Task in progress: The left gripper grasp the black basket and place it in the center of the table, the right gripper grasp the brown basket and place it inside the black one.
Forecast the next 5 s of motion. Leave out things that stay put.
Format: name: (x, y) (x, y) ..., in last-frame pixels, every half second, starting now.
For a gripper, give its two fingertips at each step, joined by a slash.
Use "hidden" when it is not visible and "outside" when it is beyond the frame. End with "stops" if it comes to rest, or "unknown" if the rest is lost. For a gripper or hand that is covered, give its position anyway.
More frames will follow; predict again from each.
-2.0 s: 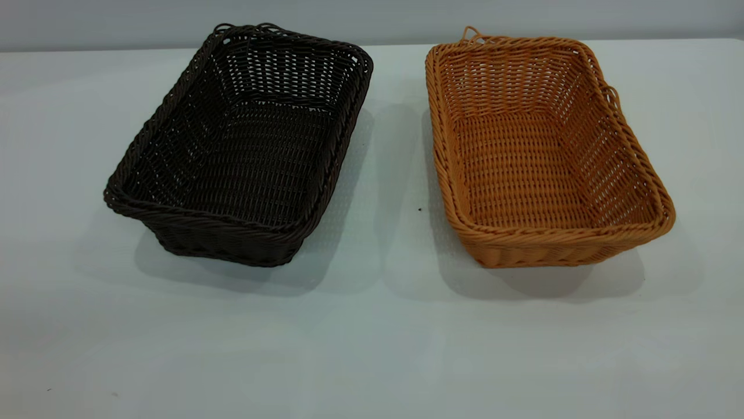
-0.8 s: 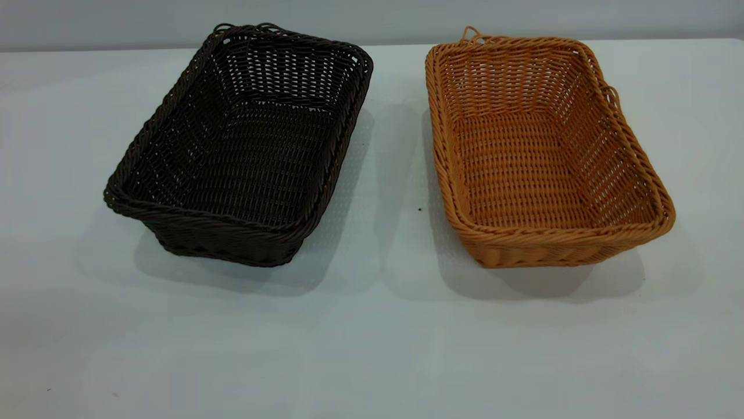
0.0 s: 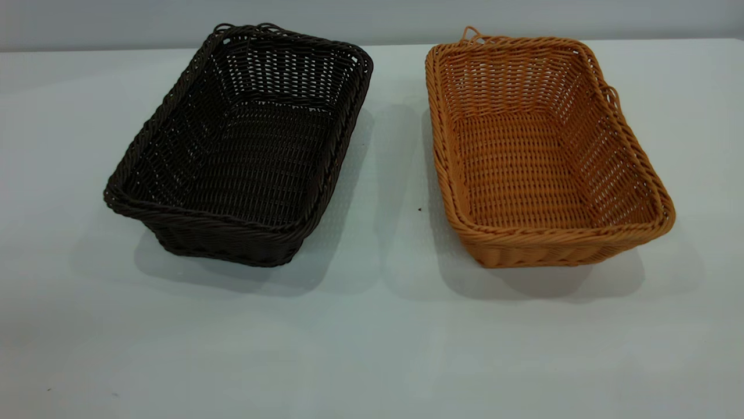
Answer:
brown wicker basket: (541, 154) (541, 154) (541, 154) (541, 154) (541, 154) (541, 154) (541, 154) (541, 154) (541, 154) (536, 148) (506, 112)
robot's left gripper: outside outside outside outside outside outside (57, 63)/(103, 59) (158, 84)/(196, 83) (158, 134)/(195, 136) (174, 161)/(186, 161) (178, 159)/(184, 160)
robot's right gripper: outside outside (633, 144)/(684, 200) (424, 212)/(465, 284) (462, 214)/(489, 270) (535, 212)/(556, 265) (542, 223)/(561, 272) (540, 223)/(559, 272) (543, 223)/(561, 272) (550, 235)/(559, 258) (553, 191)/(555, 197)

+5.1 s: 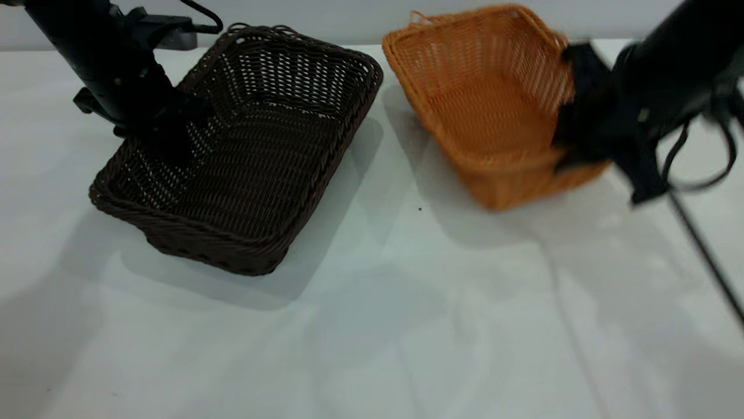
black wicker basket: (239, 149) (267, 168) (334, 187) (355, 191) (369, 192) (375, 192) (379, 191) (384, 191) stops
brown wicker basket: (501, 106) (530, 8) (504, 17) (513, 12) (532, 6) (489, 25) (433, 48) (378, 72) (368, 133) (389, 152) (387, 151)
robot's left gripper: (178, 159)/(184, 160) (218, 153)/(222, 156) (328, 131)/(329, 137) (346, 143)/(346, 149) (364, 135)/(364, 153) (377, 95)/(383, 130) outside outside outside stops
robot's right gripper: (559, 159)/(561, 164) (605, 11)/(608, 16) (615, 20)/(618, 25) (624, 18)/(628, 23) outside outside outside (567, 27)/(572, 32) (507, 127)/(512, 131) (531, 140)/(538, 144) (502, 140)/(545, 160)

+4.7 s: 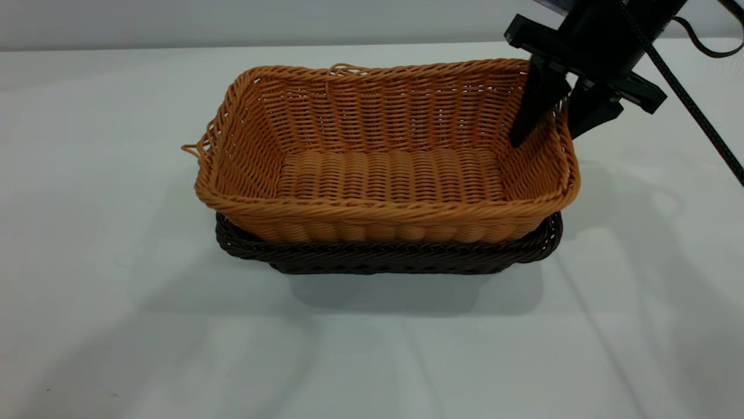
robot's right gripper: (514, 138)/(534, 146) (502, 113)/(549, 135) outside outside outside outside outside outside outside outside outside

